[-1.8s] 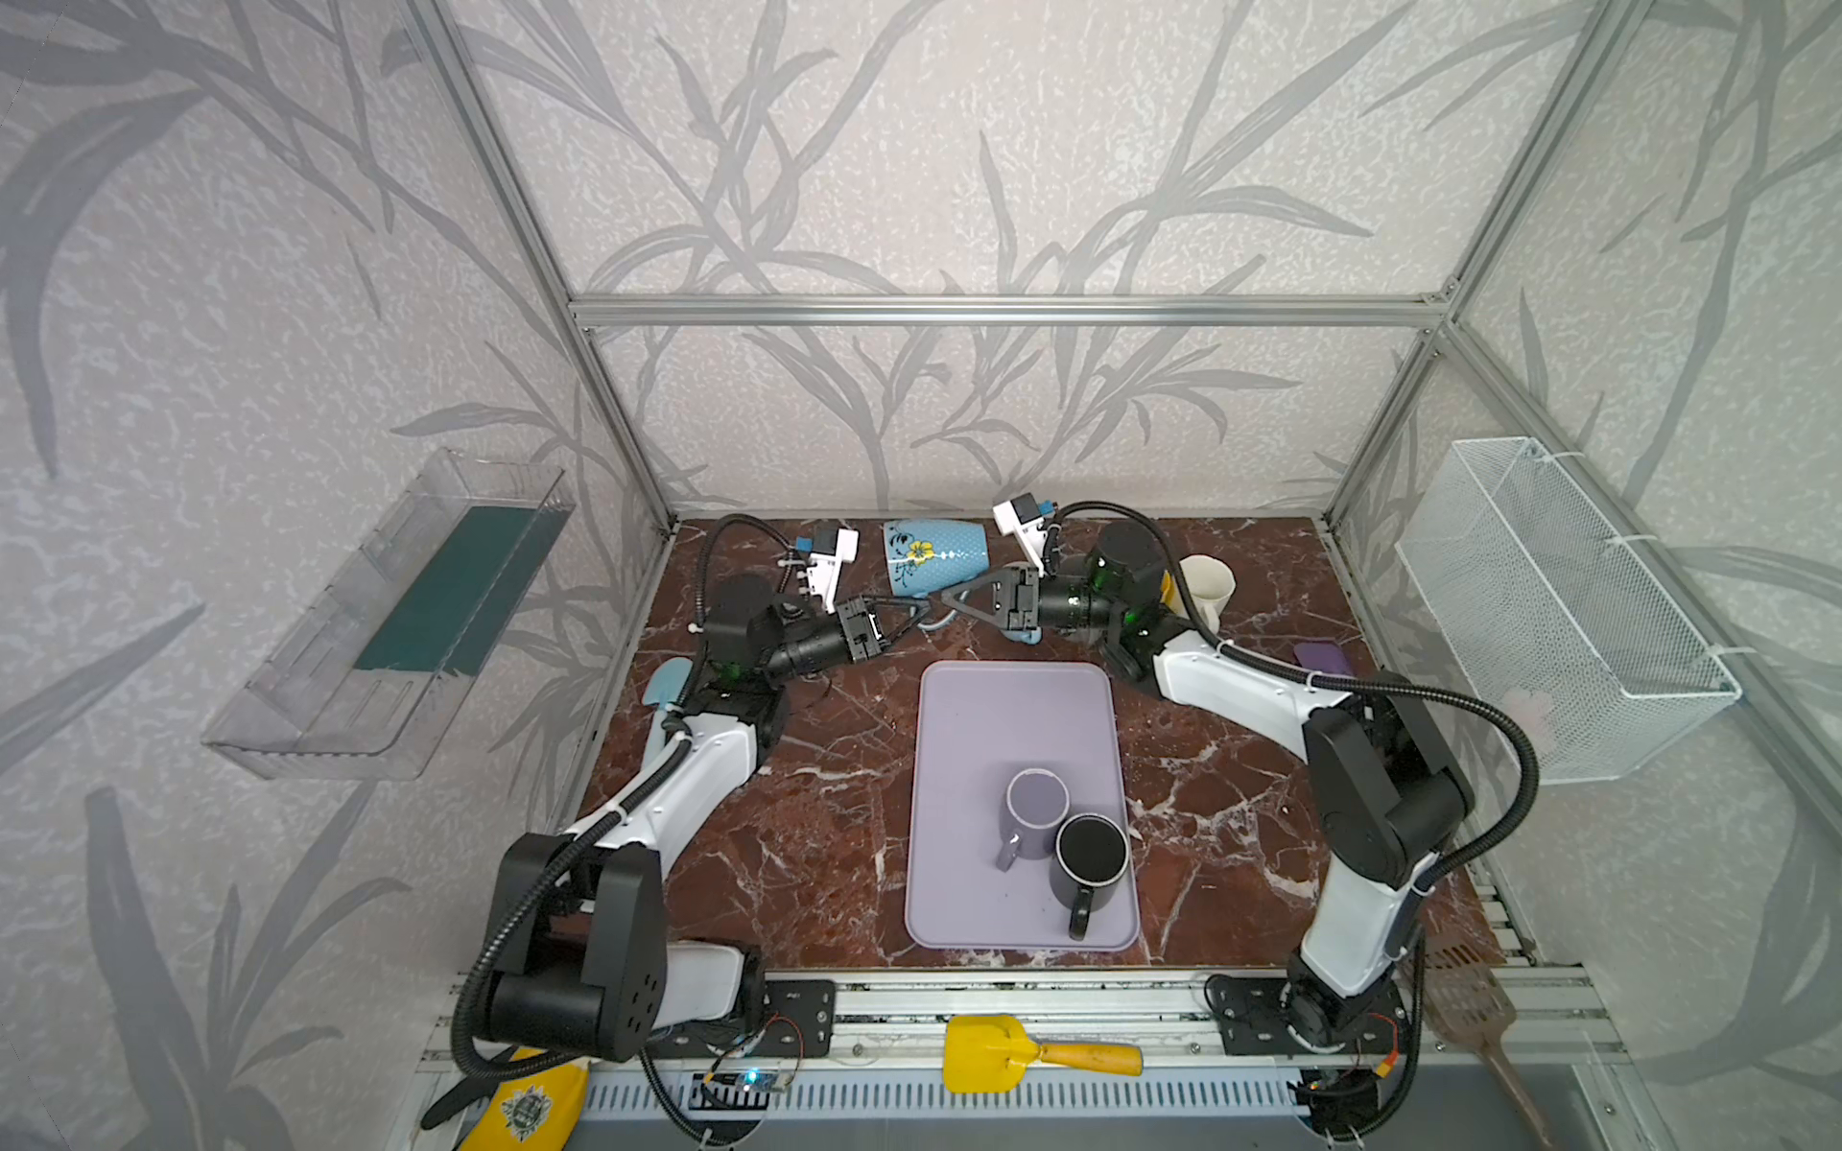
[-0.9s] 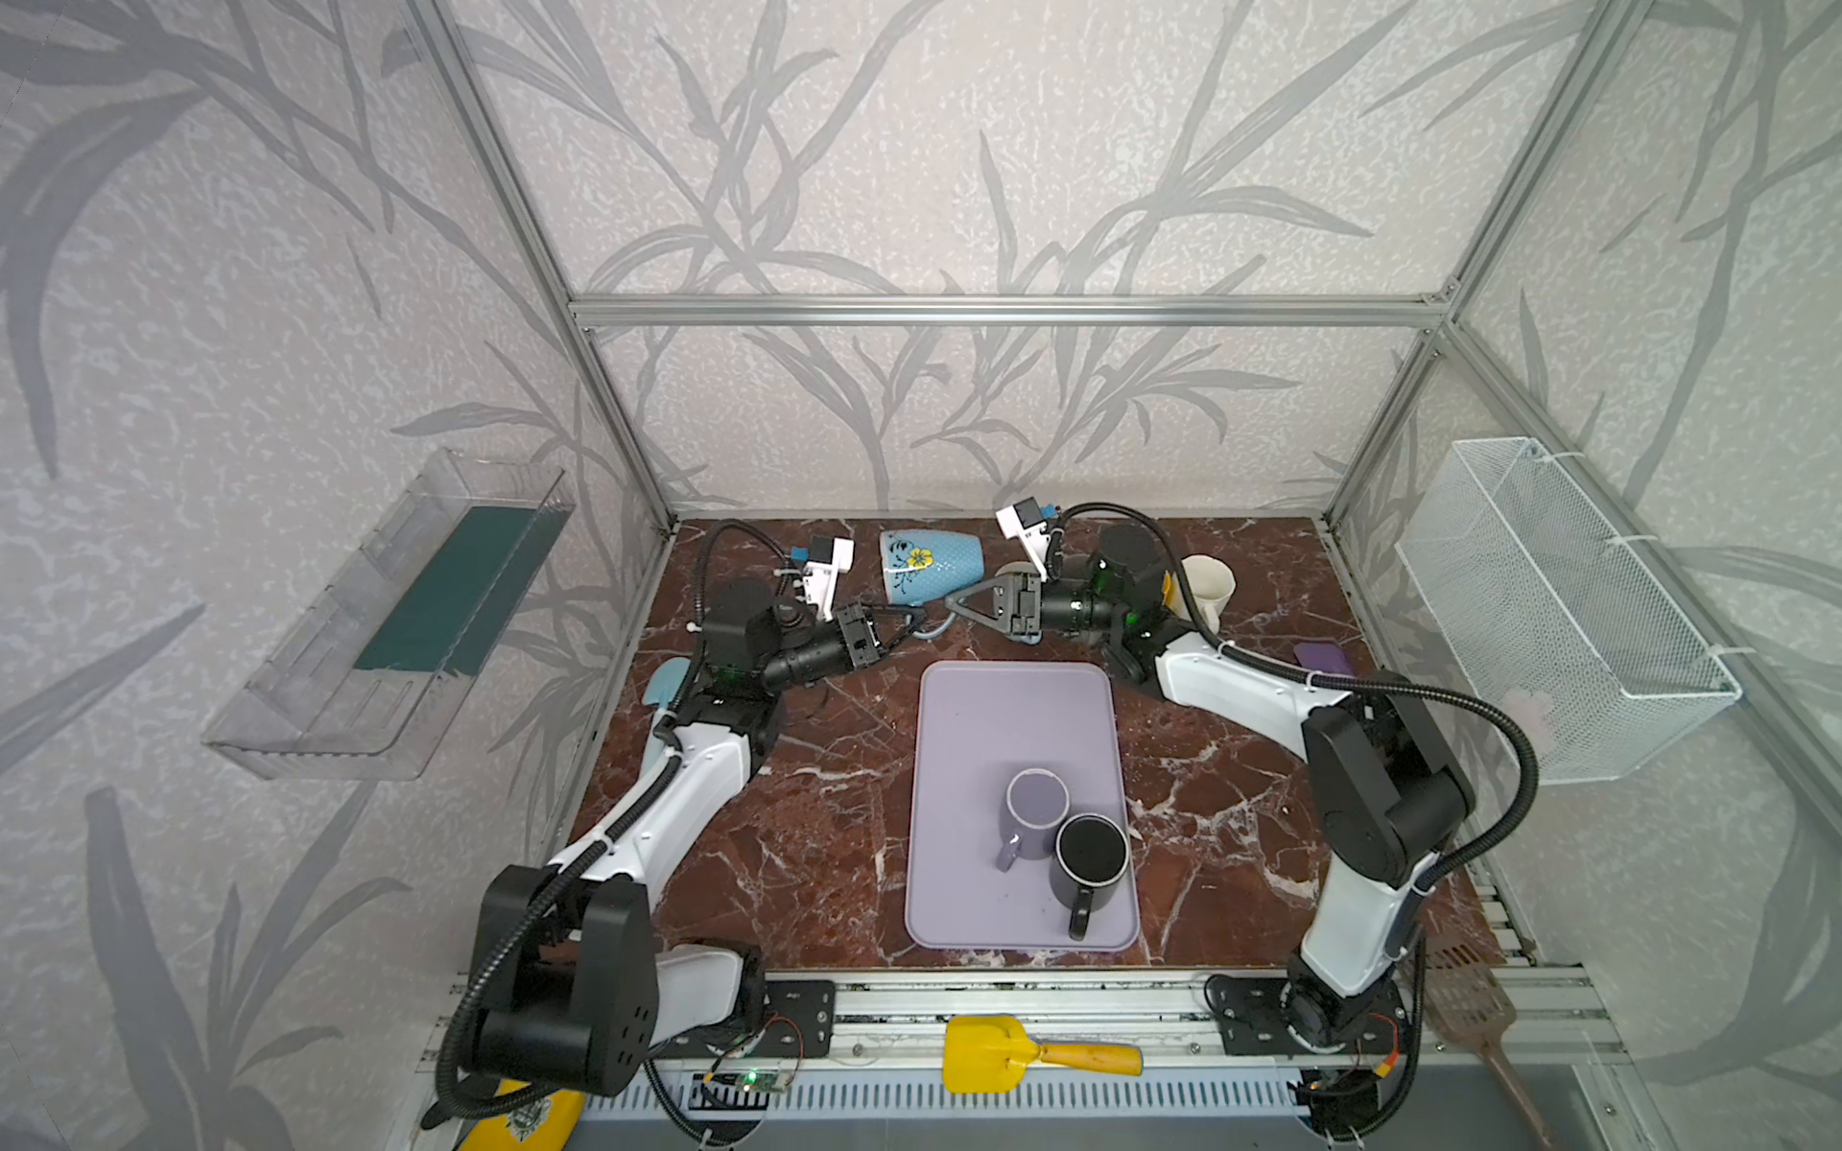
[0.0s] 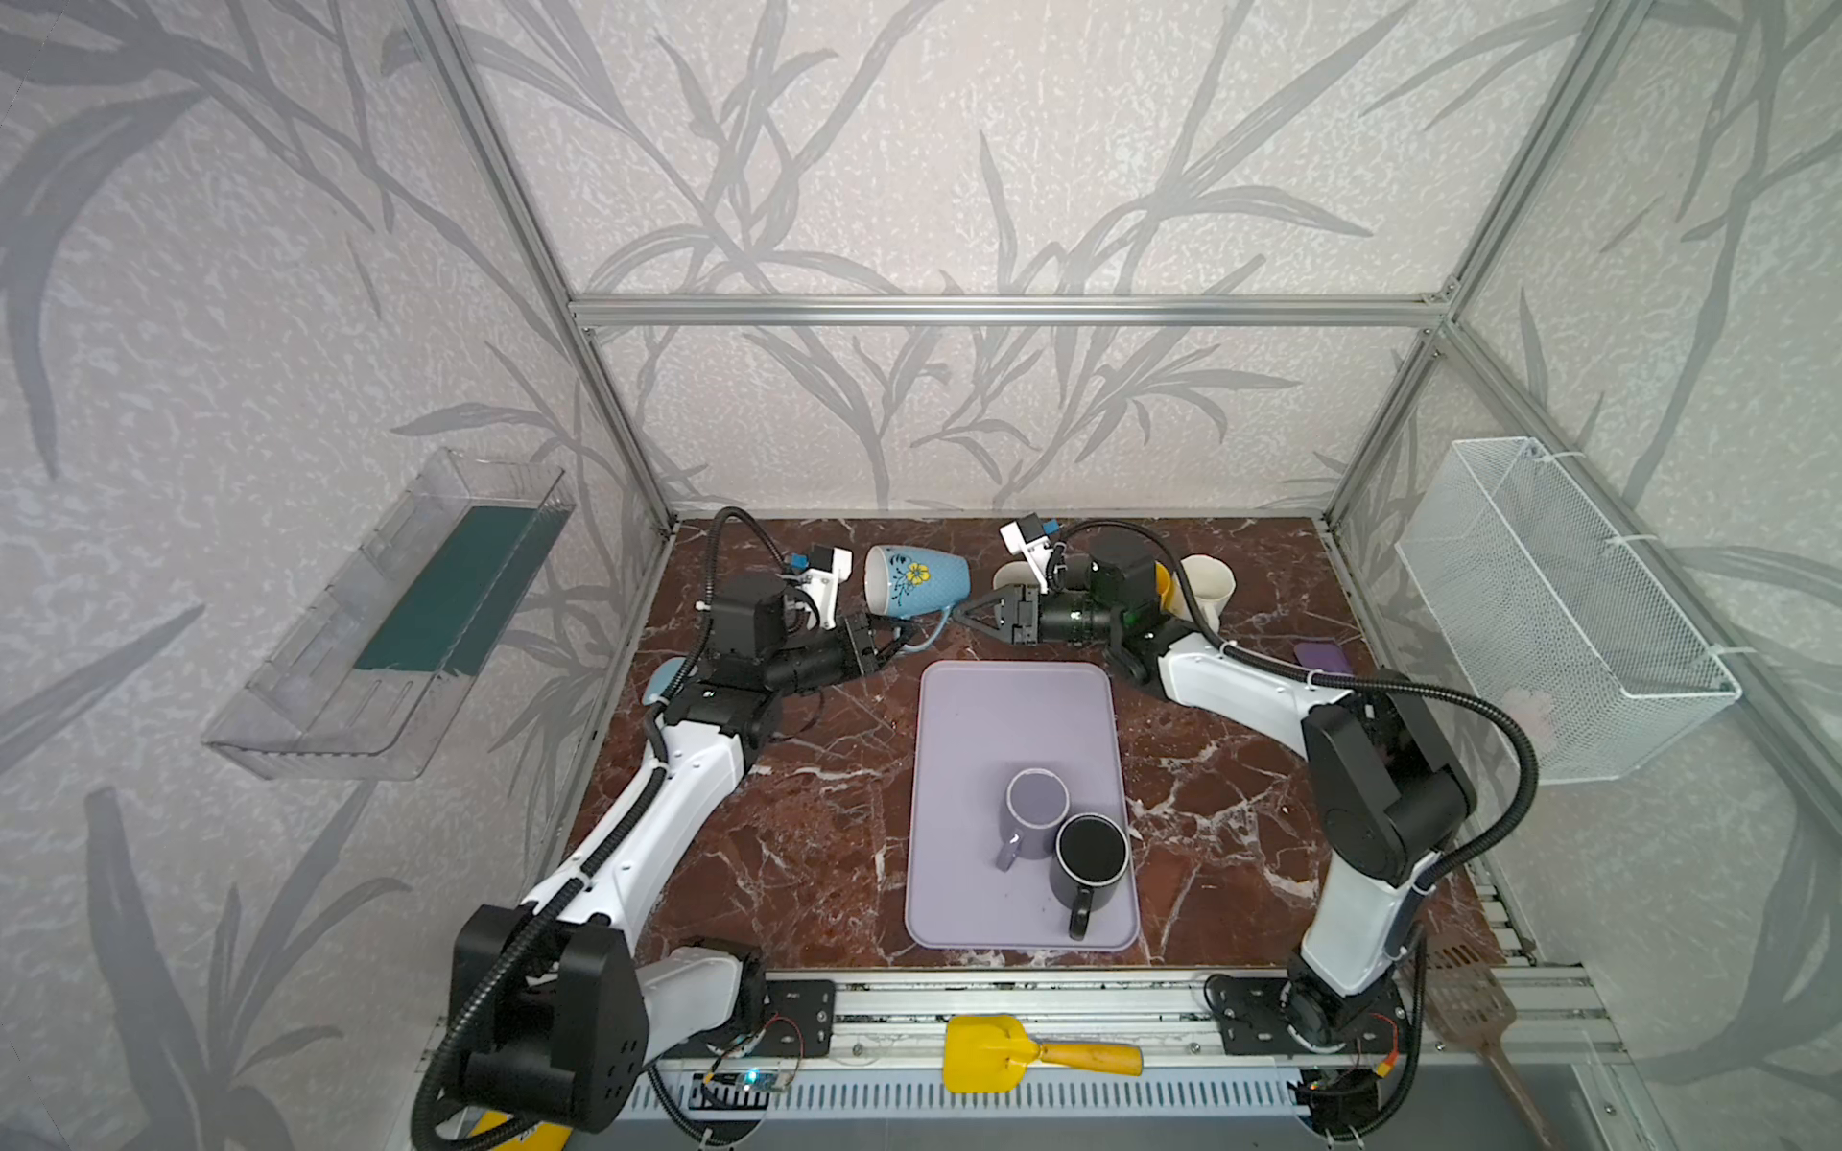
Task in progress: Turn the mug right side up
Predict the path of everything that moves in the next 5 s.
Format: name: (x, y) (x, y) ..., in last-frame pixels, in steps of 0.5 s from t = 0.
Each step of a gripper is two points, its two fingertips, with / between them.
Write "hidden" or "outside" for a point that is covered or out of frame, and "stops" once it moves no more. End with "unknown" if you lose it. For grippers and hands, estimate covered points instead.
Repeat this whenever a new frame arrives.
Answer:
blue flower-patterned mug: (918, 584) (915, 584) (925, 592) (917, 596) (939, 596) (944, 599) stops
robot's left gripper: (909, 629)/(913, 627) (907, 628)/(913, 626) (916, 630)/(923, 629) (907, 625)/(914, 625) (931, 610)/(939, 611) (930, 624)/(937, 625) (935, 624)/(942, 625) (944, 622)/(951, 624) (944, 624)/(952, 626) (942, 623)/(955, 626) (933, 620)/(967, 626)
robot's right gripper: (954, 613)/(960, 615) (970, 614)/(980, 616) (999, 607)/(1010, 610) (1009, 607)/(1021, 609) (1021, 621)/(1034, 622) (1026, 629)/(1040, 629) (1029, 633)/(1043, 633) stops

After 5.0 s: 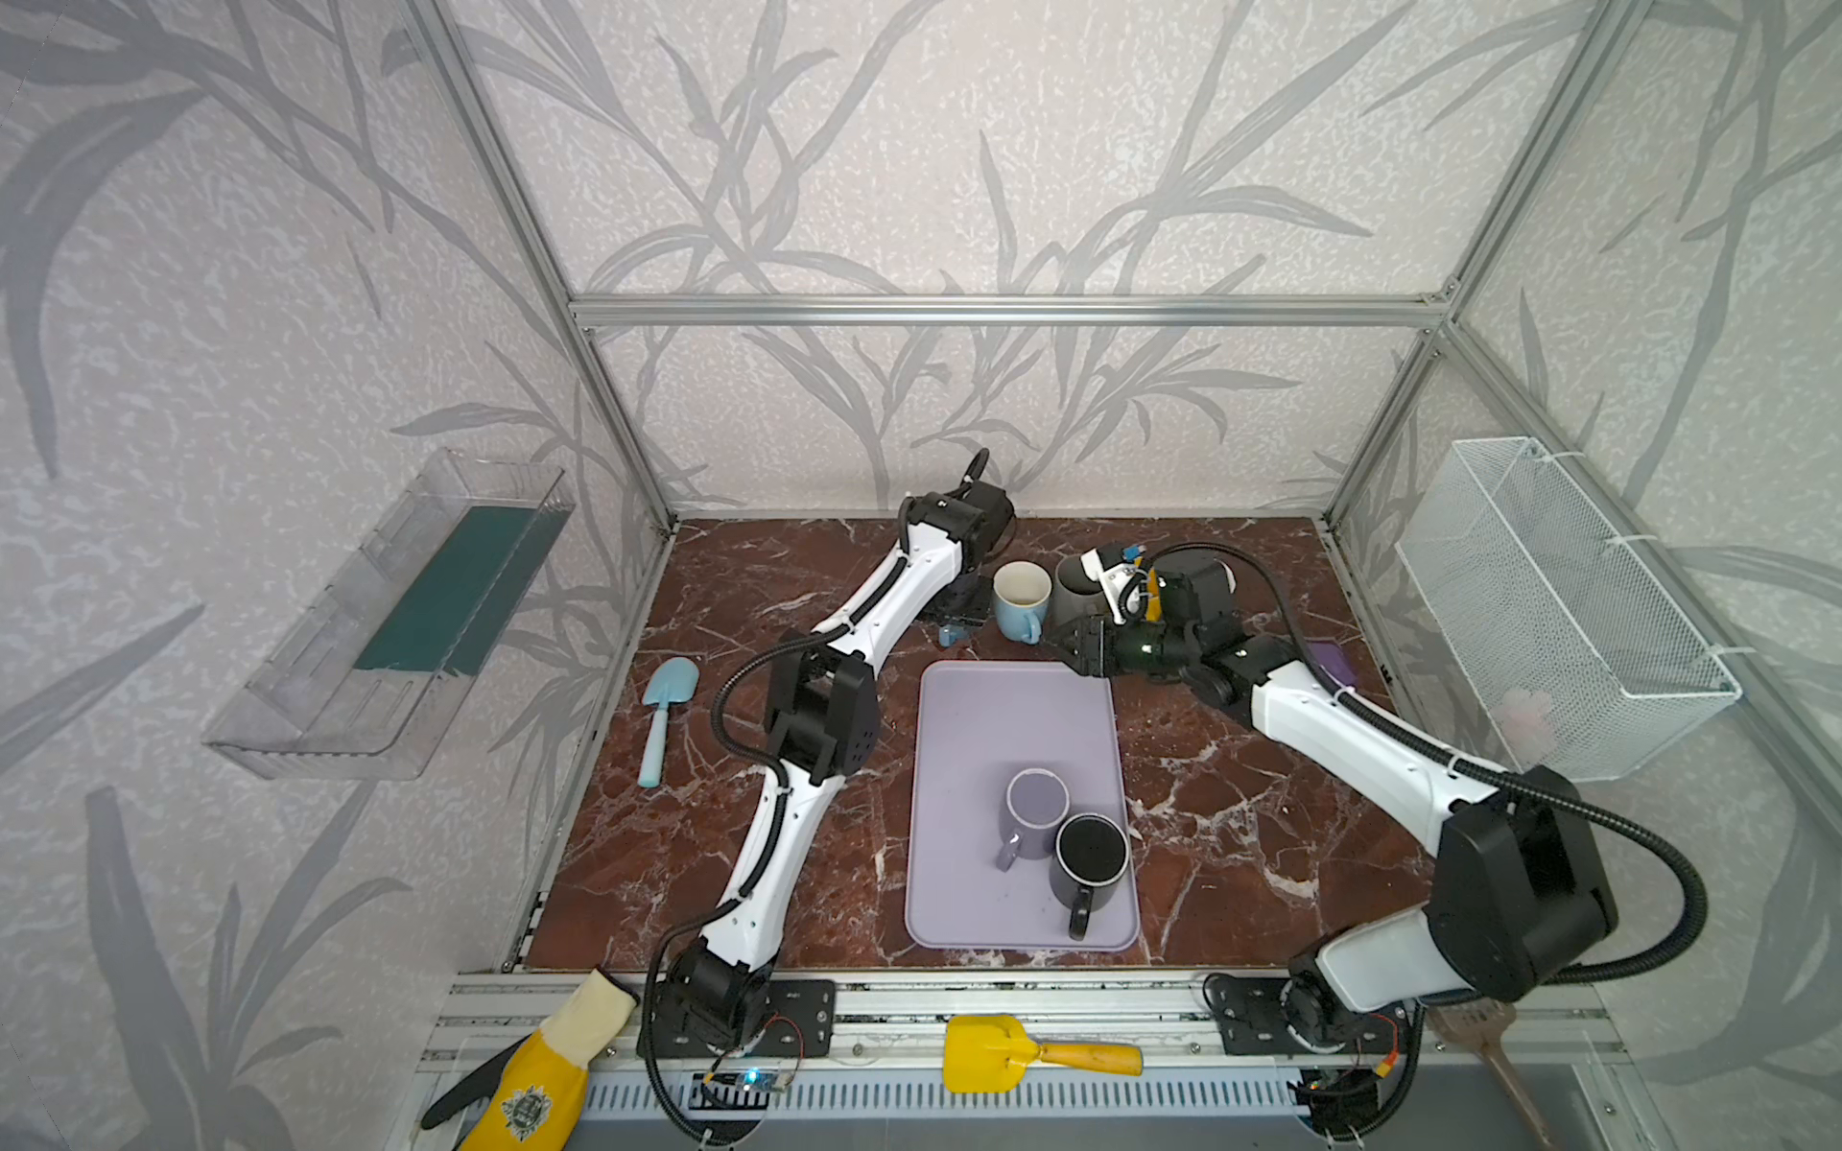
black mug: (1088, 863) (1088, 863) (1088, 863) (1088, 863) (1088, 863) (1088, 863) (1088, 863) (1088, 862) (1086, 858) (1086, 844) (1090, 789)
robot's left gripper: (934, 620)/(967, 626) (932, 609)/(969, 616) (917, 621)/(957, 629) (910, 670)/(952, 679) (929, 728)/(968, 741) (930, 754)/(968, 766) (929, 749)/(966, 761) (930, 748)/(967, 762) (927, 748)/(965, 762) (925, 747)/(963, 761) (909, 717)/(946, 726)
robot's right gripper: (1040, 641)/(1056, 640) (1041, 636)/(1058, 635) (1043, 635)/(1061, 634) (1037, 627)/(1054, 627) (1035, 625)/(1052, 624) (1063, 691)/(1086, 688) (1096, 834)/(1125, 827) (1089, 906)/(1123, 898) (1067, 908)/(1104, 902) (1083, 874)/(1119, 869) (1088, 821)/(1117, 814)

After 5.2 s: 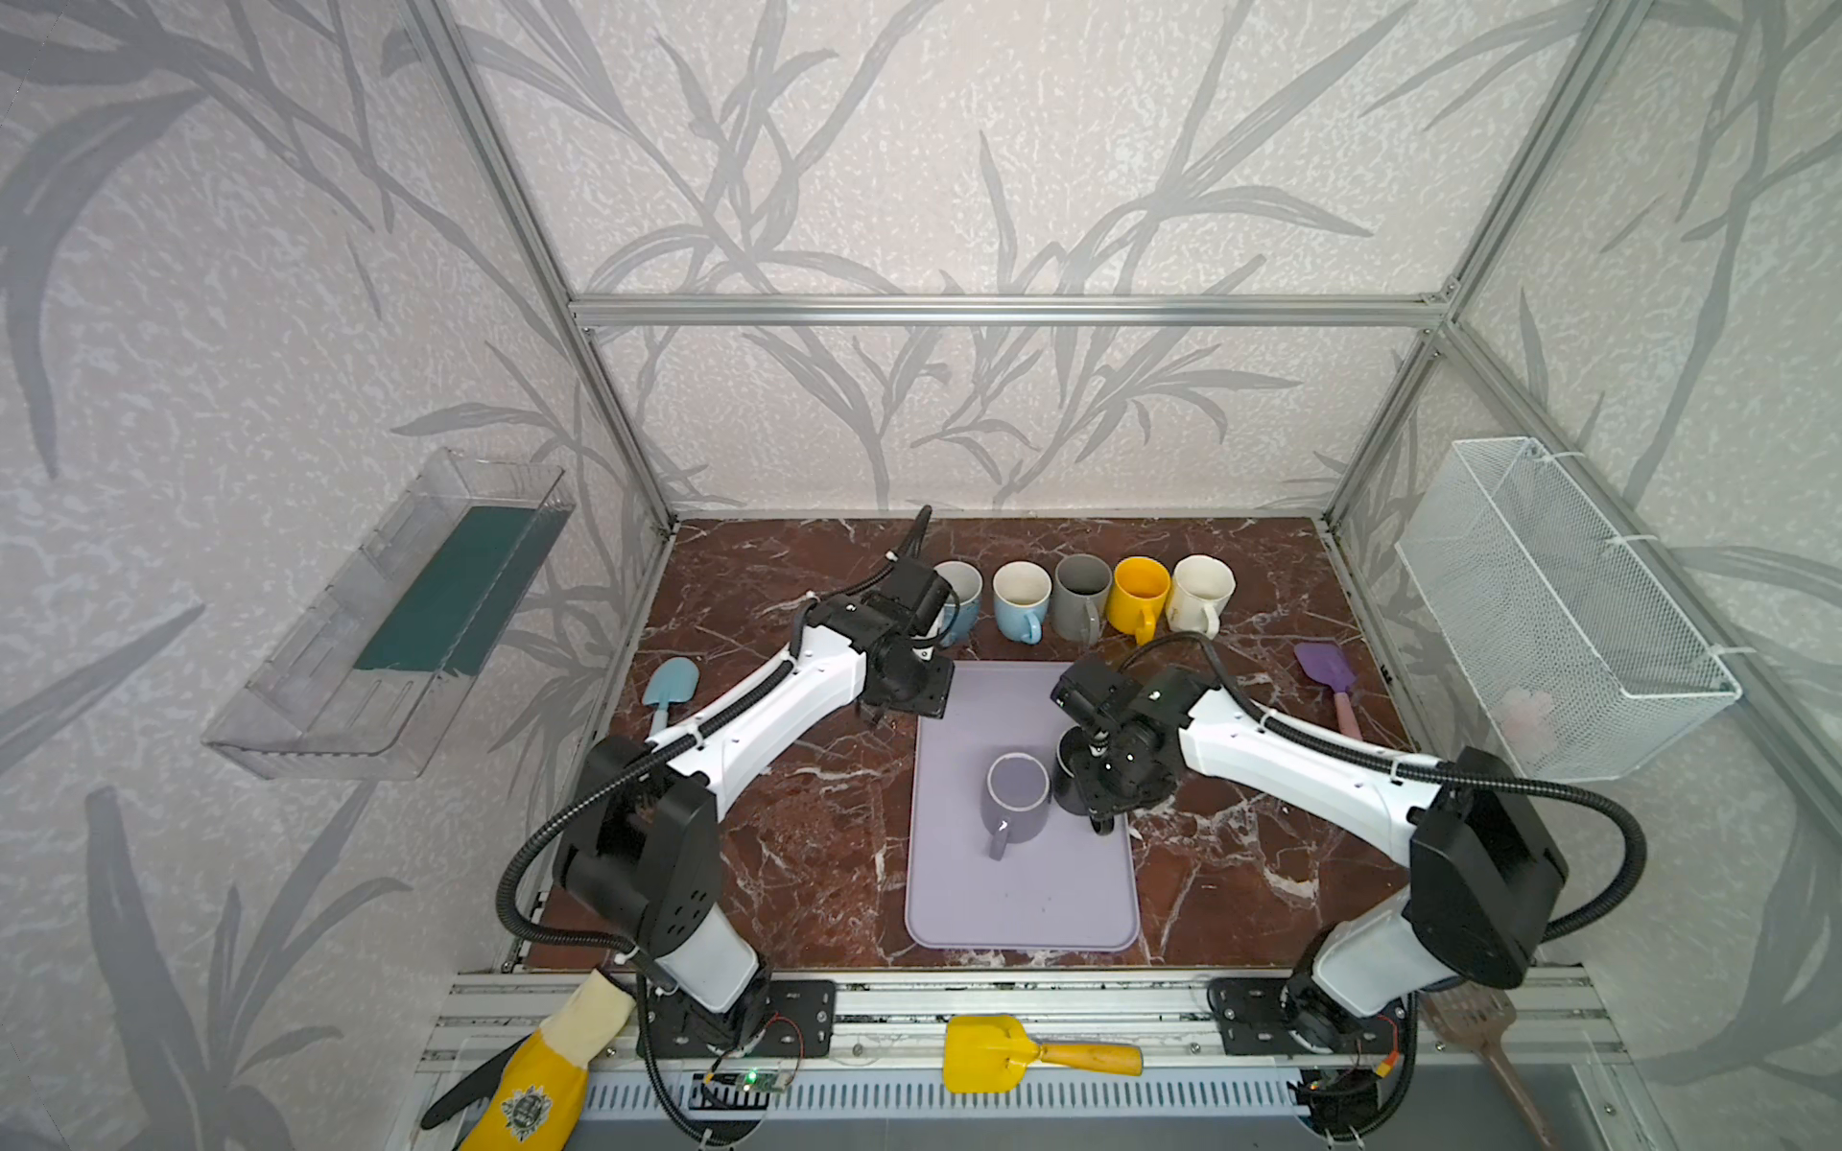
black mug: (1091, 771) (1087, 746) (1085, 730) (1081, 715) (1065, 690) (1042, 659) (1003, 630) (977, 590) (970, 556) (964, 543) (964, 534)
robot's left gripper: (906, 694)/(943, 702) (916, 656)/(952, 663) (919, 642)/(954, 649) (912, 643)/(949, 649) (892, 635)/(929, 638) (882, 630)/(918, 629) (882, 640)/(916, 636) (895, 624)/(923, 622) (927, 607)/(947, 608) (940, 604)/(956, 606) (953, 584)/(960, 584)
robot's right gripper: (1092, 806)/(1119, 799) (1091, 777)/(1113, 771) (1095, 757)/(1108, 753) (1096, 749)/(1108, 746) (1082, 723)/(1094, 721) (1057, 688)/(1068, 687) (1013, 666)/(1020, 665) (991, 633)/(996, 633) (985, 602)/(987, 602) (978, 594)/(979, 594) (975, 588)/(975, 587)

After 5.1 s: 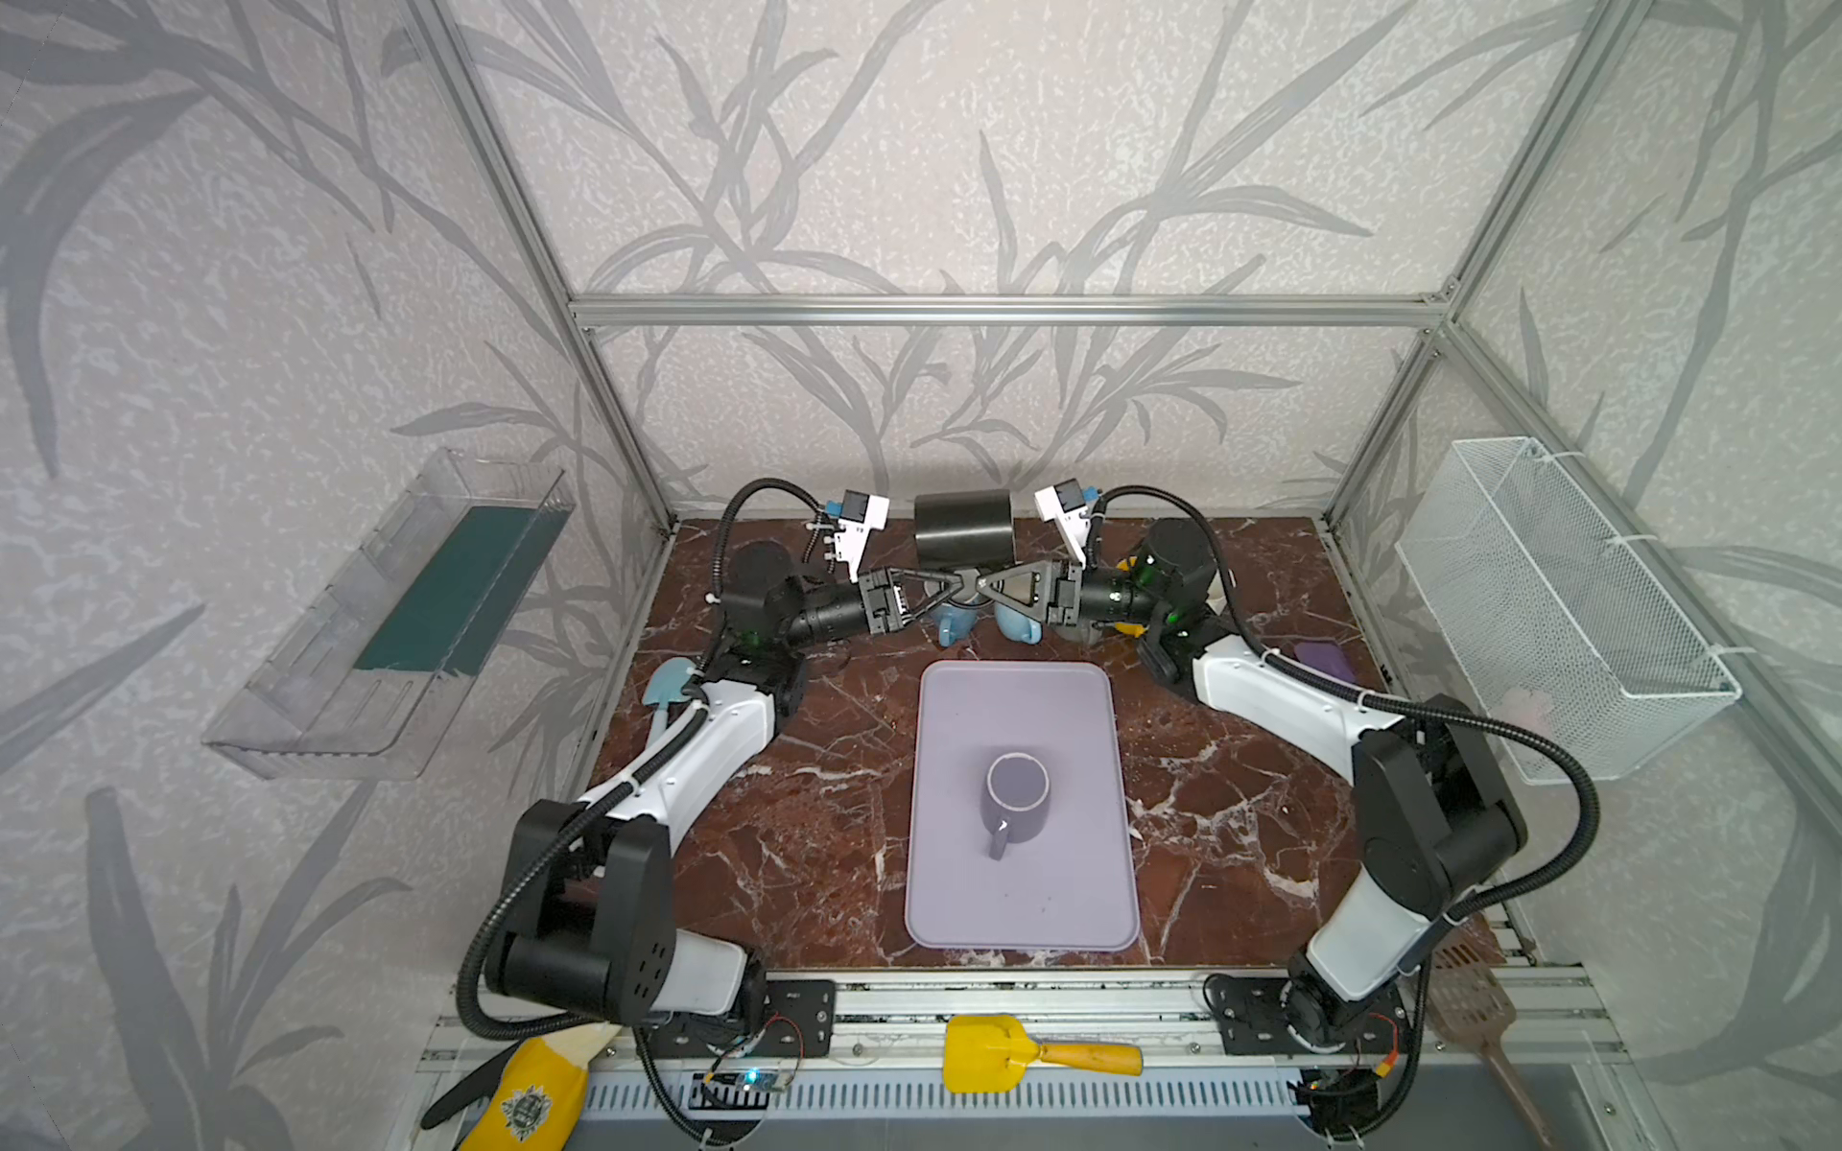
black mug: (964, 532) (964, 530) (963, 532) (963, 537) (964, 539) (959, 550) (937, 575) (903, 601) (869, 616) stops
robot's left gripper: (956, 582)/(960, 581) (960, 575)/(961, 575) (959, 580)/(960, 580) (956, 586)/(958, 586) (957, 585)/(959, 585) (952, 601)/(954, 600) (930, 608)/(936, 607) (888, 648)/(896, 647) (859, 657)/(868, 656) (844, 653)/(854, 653) (858, 642)/(867, 642)
robot's right gripper: (975, 587)/(974, 586) (970, 582)/(969, 582) (969, 586)/(968, 585) (966, 593)/(965, 591) (964, 601)/(962, 597) (974, 611)/(974, 609) (984, 616)/(987, 614) (989, 620)/(993, 617) stops

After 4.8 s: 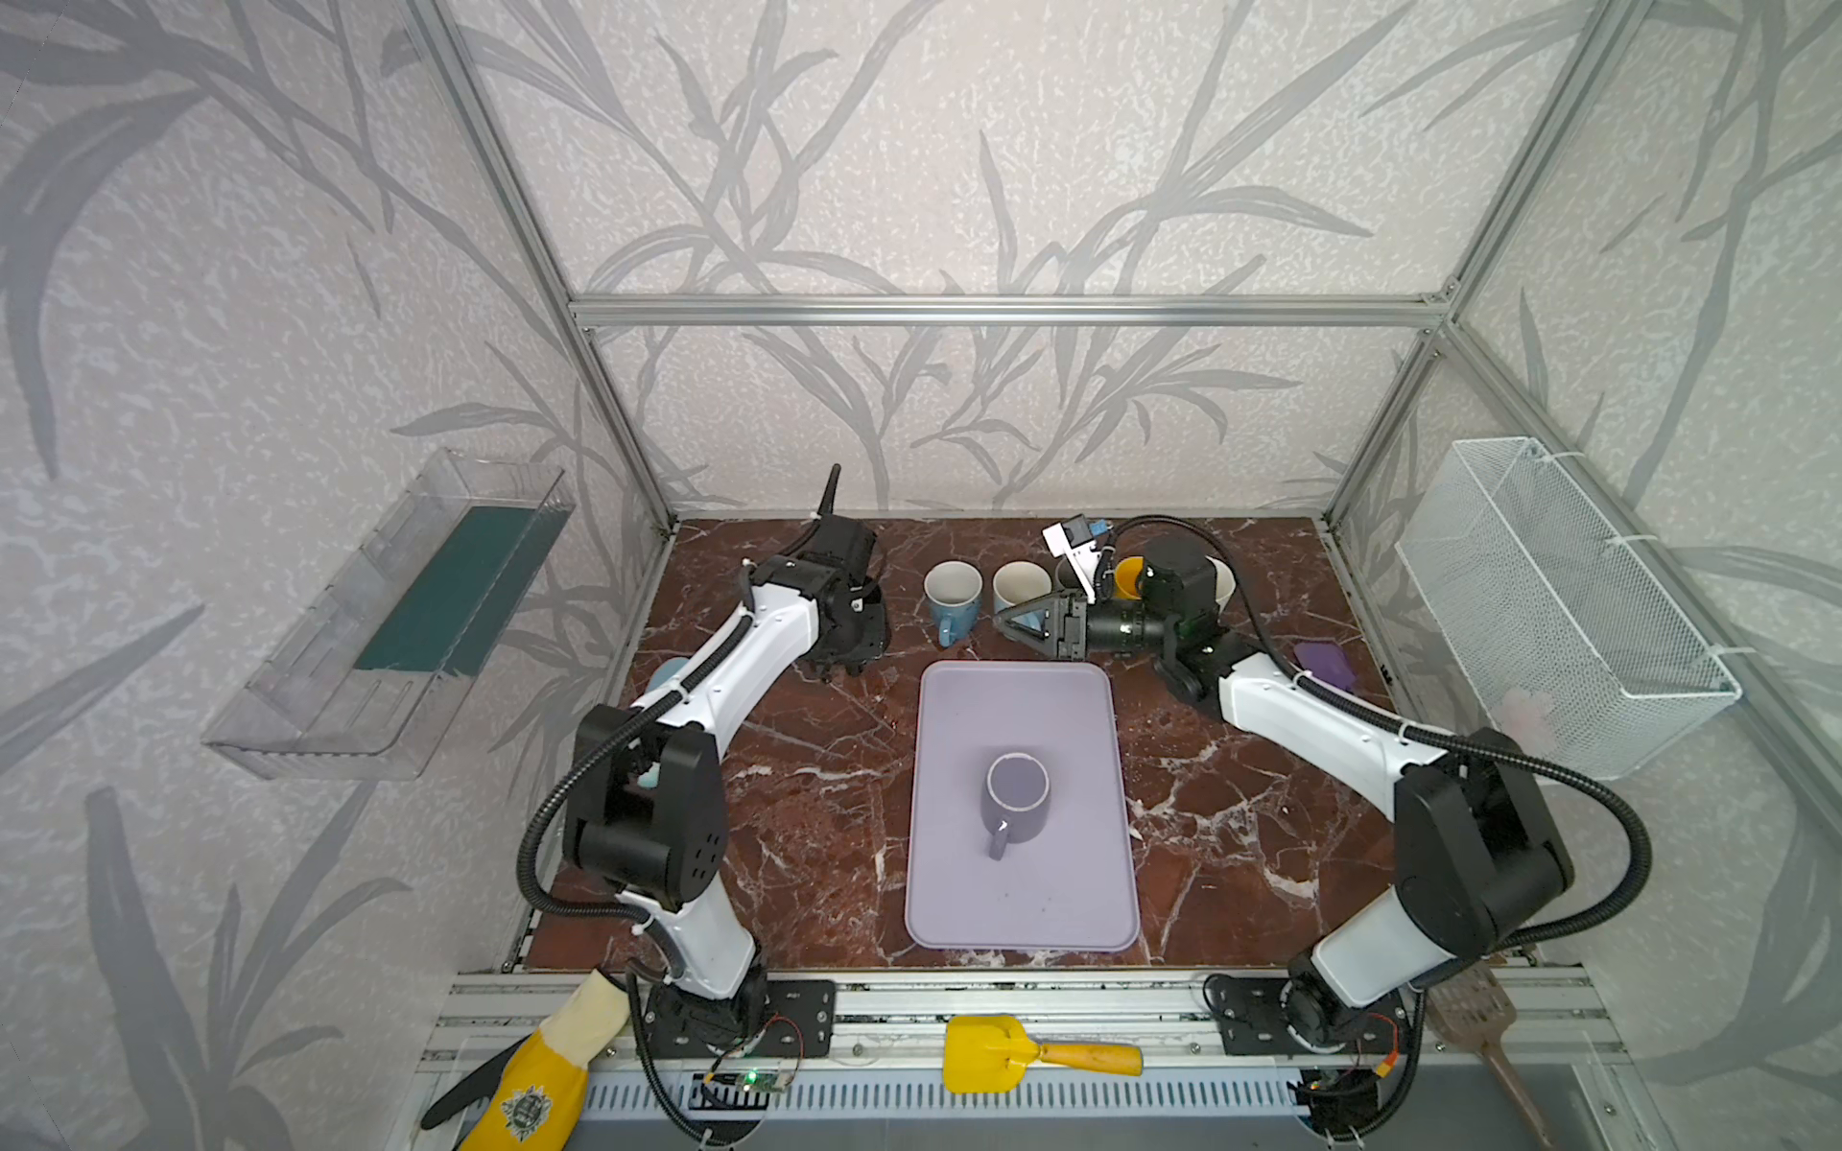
robot's left gripper: (850, 650)/(859, 650) (866, 634)/(875, 634) (872, 640)/(880, 640) (876, 633)/(885, 634) (880, 636)/(889, 636) (881, 634)/(890, 634) (873, 626)/(901, 626) stops
robot's right gripper: (994, 621)/(998, 618) (1000, 626)/(1005, 622) (1003, 628)/(1009, 625) (1004, 629)/(1010, 625) (1006, 633)/(1013, 629) (1008, 638)/(1016, 634) (1009, 639)/(1017, 635) (1011, 646)/(1022, 642) (1020, 723)/(1045, 717) (1026, 791)/(1054, 782) (1007, 831)/(1034, 822)

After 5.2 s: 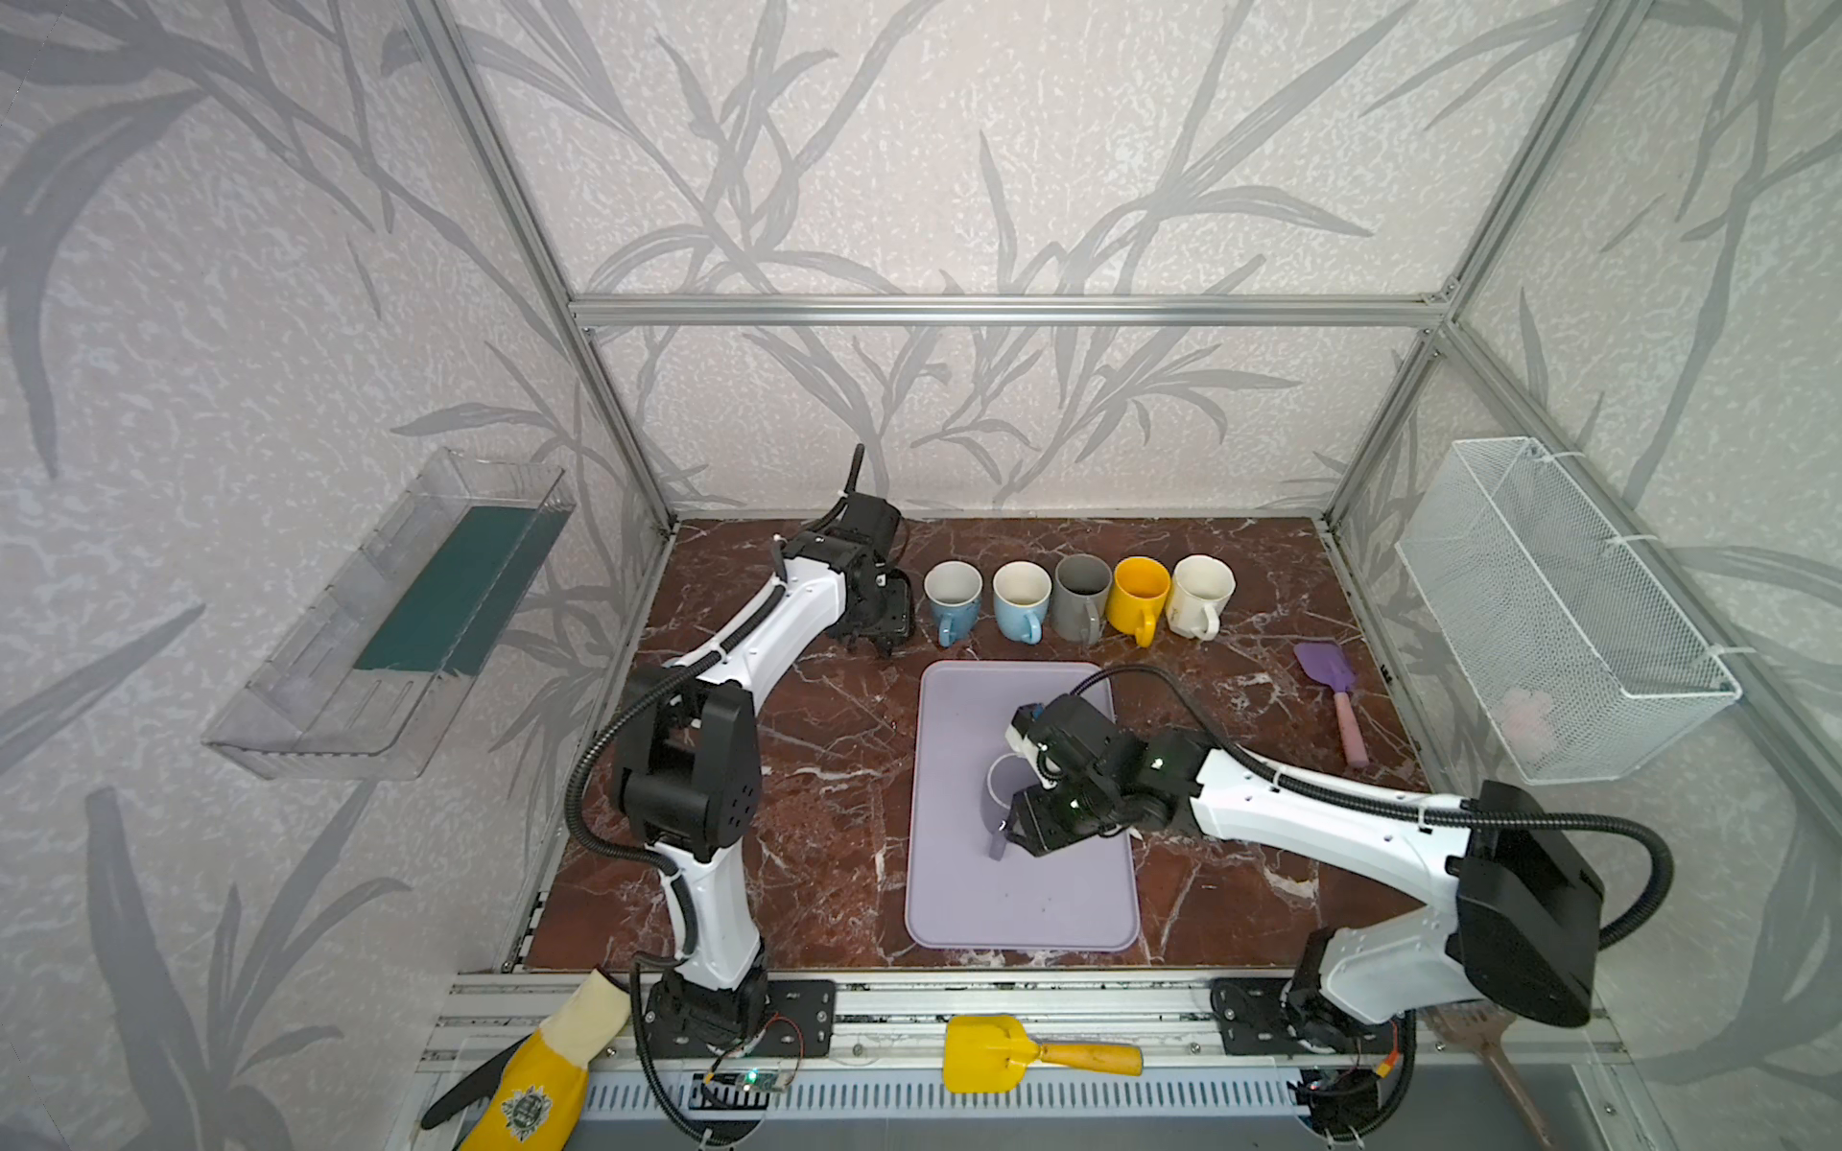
lavender mug: (1013, 797) (1010, 788) (1002, 768) (996, 756) (997, 752) (1002, 748) (1004, 744) stops
robot's right gripper: (1006, 836)/(1033, 827) (1002, 825)/(1030, 815) (997, 782)/(1025, 772) (994, 769)/(1023, 758) (985, 790)/(1014, 779) (1000, 786)/(1029, 773) (1022, 771)/(1044, 759) (1022, 773)/(1038, 763) (1025, 770)/(1037, 762) stops

